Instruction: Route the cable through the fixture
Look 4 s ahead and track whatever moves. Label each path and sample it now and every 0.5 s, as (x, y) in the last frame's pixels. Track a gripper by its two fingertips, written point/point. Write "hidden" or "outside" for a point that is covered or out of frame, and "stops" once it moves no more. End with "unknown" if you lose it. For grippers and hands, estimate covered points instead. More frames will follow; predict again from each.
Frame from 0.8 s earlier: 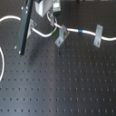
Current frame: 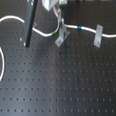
white cable: (55, 27) (57, 25) (58, 25) (59, 28) (59, 31) (59, 32) (60, 30) (59, 28) (58, 27)
robot gripper: (60, 22)/(63, 20) (63, 15)/(65, 14) (63, 15)/(65, 14) (65, 19)/(68, 19) (62, 24)/(65, 24) (60, 28)/(62, 28) (64, 28)/(67, 28) (62, 24)/(64, 24) (60, 22)/(63, 22)

